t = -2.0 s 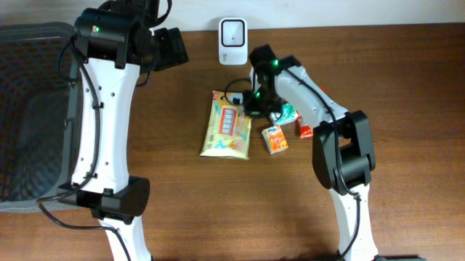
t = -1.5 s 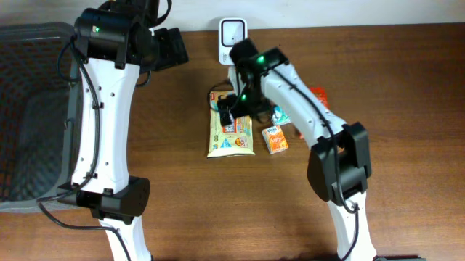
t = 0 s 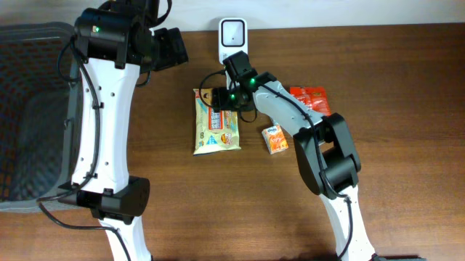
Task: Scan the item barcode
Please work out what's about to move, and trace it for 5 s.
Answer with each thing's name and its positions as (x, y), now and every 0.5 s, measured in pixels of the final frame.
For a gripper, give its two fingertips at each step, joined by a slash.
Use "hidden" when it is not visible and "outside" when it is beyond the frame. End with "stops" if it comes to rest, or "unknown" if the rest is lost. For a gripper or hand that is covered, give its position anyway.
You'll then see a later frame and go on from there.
pale yellow snack bag: (217, 121) (283, 107) (251, 123) (251, 129) (251, 132) (250, 132) (208, 108) (165, 90) (196, 117) (202, 125) (209, 128)
small orange pack: (275, 139) (284, 141) hidden hidden (285, 139) stops
left gripper: (187, 60)/(179, 30) (187, 60)/(179, 30) (187, 60)/(179, 30) (202, 78)/(198, 49) (226, 112)/(224, 87) (245, 143)/(243, 124) (202, 122)/(203, 107) (171, 112)/(175, 101) (203, 126)/(209, 114) (199, 111)/(203, 94) (216, 114)/(222, 97)
right gripper: (214, 90)/(215, 110) (264, 83)/(267, 90) (251, 90)/(247, 107) (310, 58)/(307, 80) (355, 39)/(351, 63) (369, 39)/(364, 64) stops

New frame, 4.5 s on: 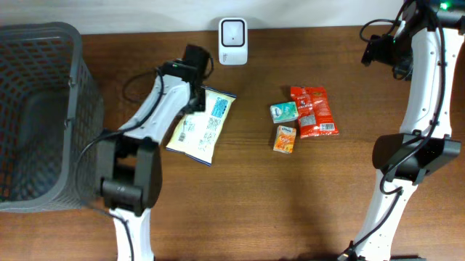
pale yellow snack bag: (202, 125) (209, 128) (215, 132) stops
left gripper: (199, 111)/(203, 94) (216, 114)/(222, 97) (233, 117)/(240, 100) (241, 115)/(248, 96) (237, 104)/(242, 84) (206, 92)/(206, 68) (204, 95)/(204, 73) (202, 95)/(202, 73) (200, 95)/(200, 73) stops
right gripper: (369, 39)/(364, 64) (369, 39)/(364, 64) (369, 39)/(364, 64) (369, 39)/(364, 64) (369, 39)/(364, 64) (370, 34)/(364, 59) (309, 71)/(340, 86) (290, 91)/(321, 102) (277, 114)/(307, 123) (264, 137)/(294, 143) (267, 138)/(295, 146)

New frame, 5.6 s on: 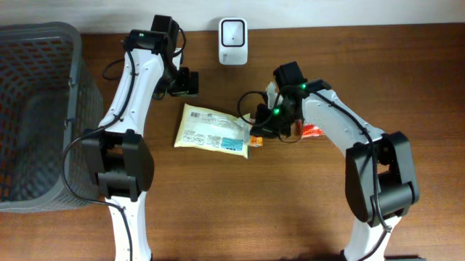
pale yellow snack bag: (213, 130) (206, 130) (206, 130) (206, 130) (204, 129) (197, 128) stops
small orange pack: (256, 134) (264, 140) (269, 141) (267, 141) (255, 130) (234, 103) hidden hidden hidden hidden hidden
right gripper: (254, 127)/(256, 136) (285, 138)/(284, 148) (286, 140)/(292, 152) (266, 135)/(278, 147) (258, 123)/(262, 134) (242, 100)/(244, 109) (251, 48)/(255, 57) (241, 32)/(246, 42) (297, 41)/(300, 52) (417, 63)/(418, 74) (430, 101)/(433, 108)

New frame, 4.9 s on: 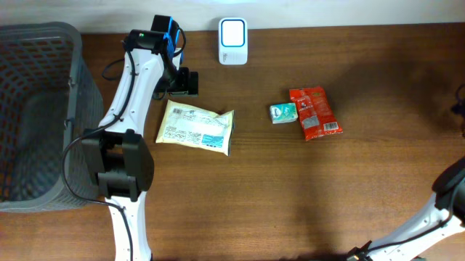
small teal tissue pack: (283, 113) (283, 113) (283, 113) (280, 112) (279, 112) (279, 112) (279, 112) (279, 112) (272, 112) stops
red snack packet: (315, 113) (315, 113) (313, 113) (319, 116) (318, 119) (322, 114) (320, 110) (332, 113) (311, 113) (308, 113) (307, 115)
right gripper: (454, 107)/(458, 113) (332, 78)/(334, 88) (320, 104)/(318, 112) (316, 103)/(322, 108) (294, 115)/(307, 117) (320, 87)/(323, 98) (329, 102)/(328, 109) (322, 110)/(328, 119) (290, 121)/(300, 126) (296, 102)/(297, 116) (306, 87)/(307, 107)

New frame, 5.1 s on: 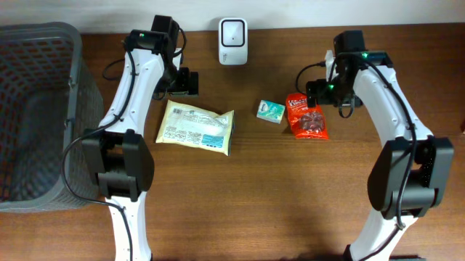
red snack packet: (307, 116) (301, 117) (275, 84) (248, 51) (260, 28) (402, 53) (455, 109) stops
right gripper: (307, 84)/(309, 106) (304, 104)/(304, 123) (277, 79)/(277, 95) (250, 54)/(251, 67) (259, 36)/(261, 46) (393, 51)/(394, 62) (406, 97)/(413, 110) (277, 93)/(278, 107) (257, 121)/(273, 122) (256, 121)/(272, 123) (272, 105)/(275, 111)

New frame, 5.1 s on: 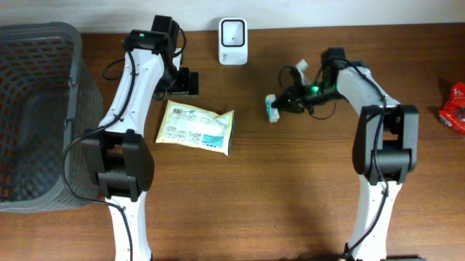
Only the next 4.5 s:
pale yellow snack bag: (195, 128) (195, 128) (195, 128) (195, 128) (195, 128) (195, 128) (195, 128) (195, 128) (195, 128) (225, 128)
small teal tissue pack: (272, 108) (286, 116) (282, 99) (296, 76) (343, 78) (391, 80) (419, 82) hidden (420, 96) (420, 96)
right gripper: (275, 102)/(276, 108) (300, 111)/(303, 119) (288, 93)/(288, 100) (301, 70)/(302, 77) (342, 70)/(345, 78) (383, 70)/(389, 79) (387, 71)/(392, 82) (335, 75)/(334, 86) (257, 103)/(255, 114) (253, 112)/(251, 126)

